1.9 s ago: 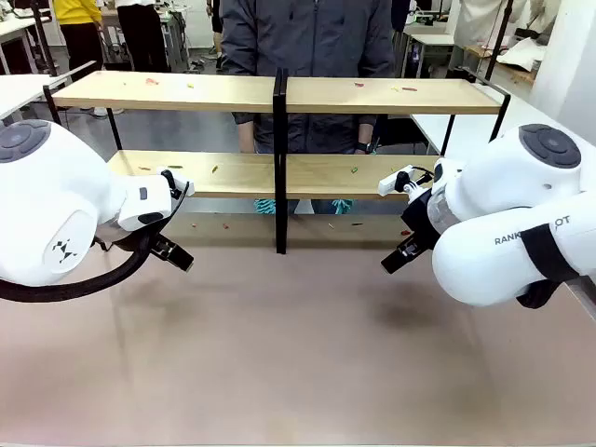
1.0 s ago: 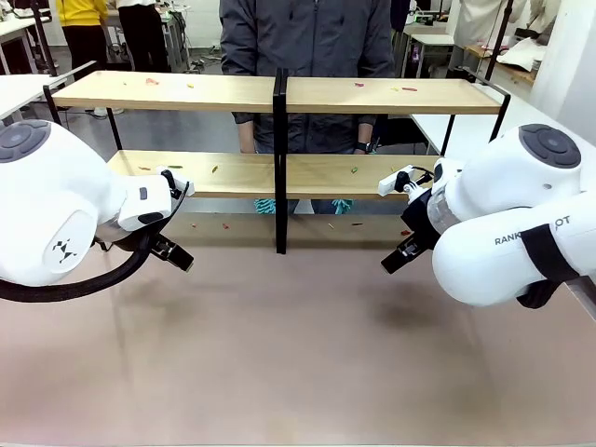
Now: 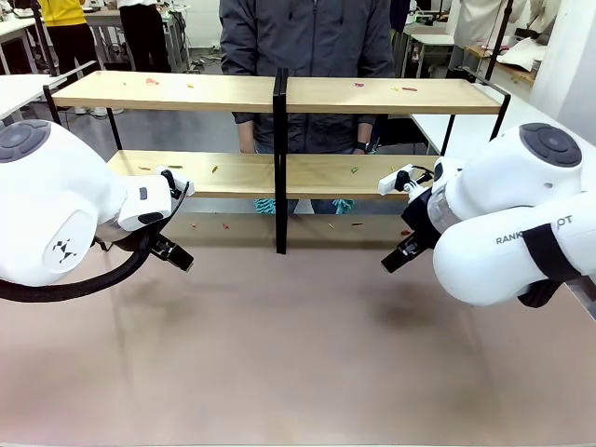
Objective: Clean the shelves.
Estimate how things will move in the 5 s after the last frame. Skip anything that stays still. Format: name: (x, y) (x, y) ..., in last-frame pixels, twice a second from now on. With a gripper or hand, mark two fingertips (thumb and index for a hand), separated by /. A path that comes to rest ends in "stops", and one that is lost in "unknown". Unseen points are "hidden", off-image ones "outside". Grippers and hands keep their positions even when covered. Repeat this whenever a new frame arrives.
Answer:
turquoise microfiber duster: (266, 199) (266, 199) (299, 159) (328, 85) (325, 21) (291, 6) hidden hidden (219, 6) (217, 11) (214, 19)
hand on the left: (261, 183)/(255, 192) (261, 178)/(255, 189) (280, 140)/(276, 155) (294, 75)/(298, 90) (295, 22)/(311, 36) (277, 0)/(296, 0) outside outside (233, 13)/(254, 8) (234, 21)/(256, 16) (237, 30)/(259, 23)
robot's left gripper: (187, 268)/(155, 247) (169, 138)/(127, 109) (142, 99)/(93, 67) (148, 102)/(98, 78) (155, 109)/(102, 91) (161, 116)/(108, 97) (162, 117)/(108, 97) (162, 117)/(109, 97) (162, 117)/(109, 97) (162, 117)/(109, 97) (167, 95)/(127, 93)
robot's right gripper: (416, 244)/(386, 266) (498, 134)/(449, 168) (562, 117)/(497, 155) (549, 108)/(485, 137) (541, 107)/(479, 134) (541, 105)/(479, 131) (520, 115)/(455, 121) (507, 79)/(435, 83) (501, 80)/(430, 83) stops

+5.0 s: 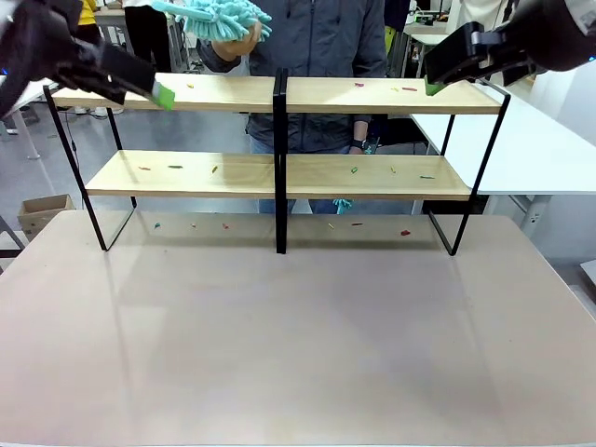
turquoise microfiber duster: (214, 19) (217, 21) (216, 21) (214, 21) (212, 23) (213, 25) (216, 26) (180, 7) hidden hidden hidden
turquoise microfiber duster: (344, 201) (344, 201) (344, 201) (344, 201) (344, 201) (347, 201) (356, 203) (372, 205) stops
hand on the left: (237, 30)/(259, 23) (237, 34)/(261, 26) (237, 34)/(260, 25) (236, 33)/(258, 25) (236, 35)/(257, 26) (239, 36)/(260, 27) (244, 42)/(263, 34) (276, 151)/(274, 158) (270, 196)/(264, 204) (269, 208)/(263, 214) (287, 194)/(282, 201)
hand on the right: (346, 181)/(351, 191) (346, 181)/(351, 191) (346, 181)/(351, 191) (346, 181)/(351, 191) (346, 181)/(352, 191) (350, 183)/(356, 193) (360, 184)/(366, 194) (377, 186)/(384, 195) (373, 197)/(383, 207) (372, 202)/(383, 213) (367, 192)/(376, 202)
robot's left gripper: (167, 95)/(127, 93) (124, 38)/(110, 77) outside/(137, 20) outside/(183, 45) (199, 1)/(193, 44) (198, 12)/(195, 32) (202, 20)/(201, 28) outside/(149, 2) outside outside outside

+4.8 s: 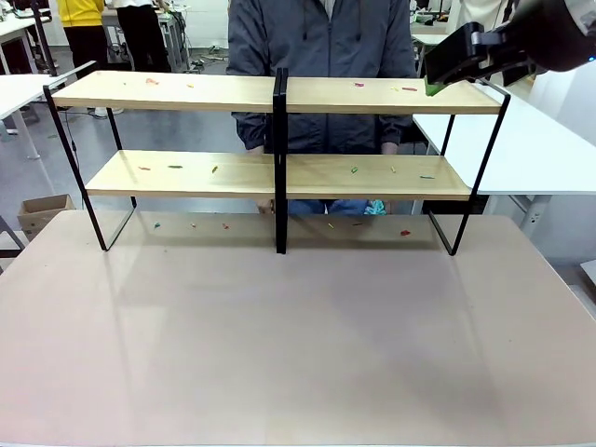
turquoise microfiber duster: hidden hidden hidden (153, 212) (222, 261) (197, 230) (88, 189) (63, 129) (105, 164) (146, 200) (183, 227)
turquoise microfiber duster: (374, 207) hidden hidden (319, 161) (317, 191) (332, 197) (371, 197) (416, 200) (412, 191) (408, 181) (404, 173)
hand on the left: (274, 208)/(268, 214) (308, 173)/(302, 182) (317, 141)/(310, 150) (320, 130)/(312, 138) (324, 149)/(314, 156) (355, 150)/(345, 157) (381, 151)/(372, 158) (405, 151)/(398, 158) (395, 145)/(388, 155) (385, 140)/(378, 152) (377, 135)/(370, 149)
hand on the right: (374, 202)/(386, 212) (356, 176)/(362, 187) (373, 175)/(378, 185) (389, 176)/(393, 186) stops
robot's left gripper: outside outside outside (28, 340)/(28, 333) (167, 303)/(162, 299) (153, 267)/(147, 265) outside outside outside (4, 249)/outside (87, 261)/(82, 257)

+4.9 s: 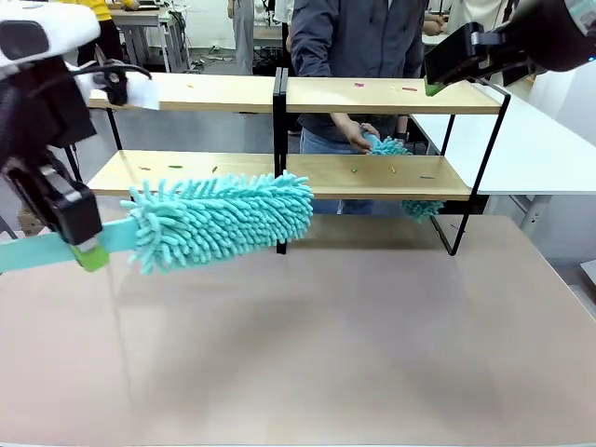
turquoise microfiber duster: (179, 228) (202, 221) (225, 214) (256, 207) (289, 200) (322, 194) (312, 179) (335, 175) (381, 177) (406, 188) (411, 196)
turquoise microfiber duster: (404, 173) hidden hidden hidden hidden hidden hidden hidden (223, 139) (178, 136) (125, 166)
green paper scrap: (175, 167) (175, 167) (175, 167) (175, 167) (175, 167) (175, 167) (175, 167) (175, 167) (172, 167) (159, 166) hidden
hand on the left: (377, 135)/(370, 149) outside outside outside outside outside (261, 163)/(255, 171) outside outside outside outside
hand on the right: (389, 174)/(394, 185) (388, 177)/(393, 188) (387, 180)/(391, 190) (385, 187)/(389, 197) (382, 194)/(387, 205) (380, 202)/(385, 212) (364, 194)/(367, 203) (377, 182)/(382, 193) outside outside outside
robot's left gripper: (98, 265)/(93, 261) (96, 258)/(91, 254) (157, 256)/(150, 253) (265, 247)/(257, 245) (301, 237)/(293, 236) (303, 239)/(295, 238) (309, 219)/(302, 219) (336, 213)/(329, 213) (372, 218)/(365, 217) (386, 227)/(379, 225) (389, 237)/(383, 234)

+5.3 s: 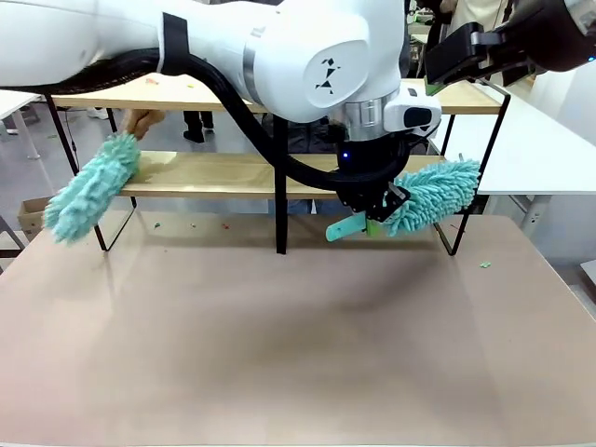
turquoise microfiber duster: (413, 201) (406, 208) (410, 212) (343, 217) (327, 198) (191, 118) hidden hidden hidden (17, 19) (63, 36)
turquoise microfiber duster: (93, 184) (71, 194) (177, 144) hidden hidden hidden hidden hidden hidden (264, 186) (222, 191)
hand on the left: (128, 131)/(138, 138) (107, 145)/(121, 152) (171, 123)/(181, 129) outside outside (256, 209)/(250, 215) (257, 209)/(251, 216) (259, 196)/(251, 201) (260, 172)/(251, 177) (261, 149)/(251, 153) (236, 146)/(230, 151)
hand on the right: outside outside outside (350, 183)/(356, 193) outside (360, 209)/(368, 215) (363, 209)/(370, 216) (367, 205)/(374, 212) (372, 197)/(378, 206) (377, 190)/(382, 200) (375, 188)/(380, 198)
robot's left gripper: (375, 232)/(369, 229) (364, 237)/(358, 233) (354, 242)/(348, 238) (276, 253)/(272, 248) (284, 255)/(280, 250) (108, 179)/(104, 175) outside outside outside outside (77, 104)/(71, 107)

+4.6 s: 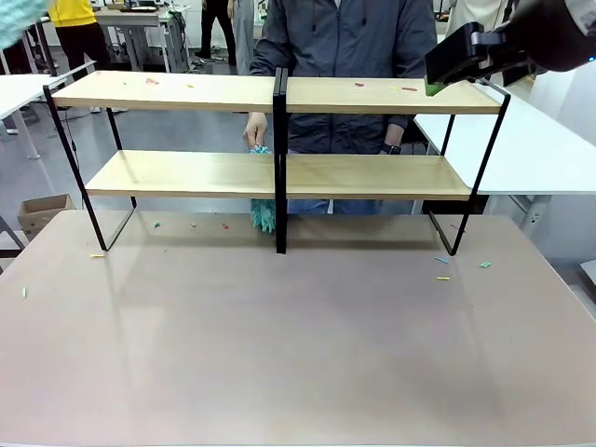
turquoise microfiber duster: (17, 19) (75, 41) (133, 63) (201, 80) (203, 78) (163, 79) (88, 69) (79, 60) (95, 40) (65, 6) hidden
turquoise microfiber duster: (264, 186) (211, 193) (159, 199) (126, 197) (204, 190) (263, 199) hidden hidden (274, 200) (336, 144) (371, 34)
orange paper scrap: (152, 81) hidden hidden hidden hidden hidden hidden (65, 87) stops
yellow paper scrap: (190, 86) hidden hidden hidden hidden hidden hidden (120, 241) stops
red paper scrap: (225, 226) hidden hidden hidden (86, 219) stops
hand on the left: (261, 144)/(251, 148) (229, 146)/(225, 152) (198, 149)/(198, 157) (181, 149)/(183, 157) (238, 165)/(232, 172) (261, 179)/(253, 188) (252, 202)/(246, 209) (254, 206)/(247, 213) (264, 186)/(258, 196) (294, 122)/(287, 132) (323, 50)/(313, 62)
hand on the right: (378, 188)/(383, 198) (374, 188)/(379, 198) (370, 188)/(375, 198) (368, 187)/(372, 197) (365, 188)/(369, 198) (360, 197)/(359, 206) (362, 204)/(365, 212) (365, 205)/(369, 213) (365, 196)/(367, 205) (371, 191)/(373, 201) (382, 190)/(385, 199)
robot's left gripper: outside (100, 114)/(94, 117) (96, 111)/(89, 114) (185, 122)/(182, 123) (203, 109)/(196, 112) (161, 112)/(153, 115) (98, 81)/(91, 85) (107, 76)/(100, 80) (113, 57)/(106, 61) outside outside

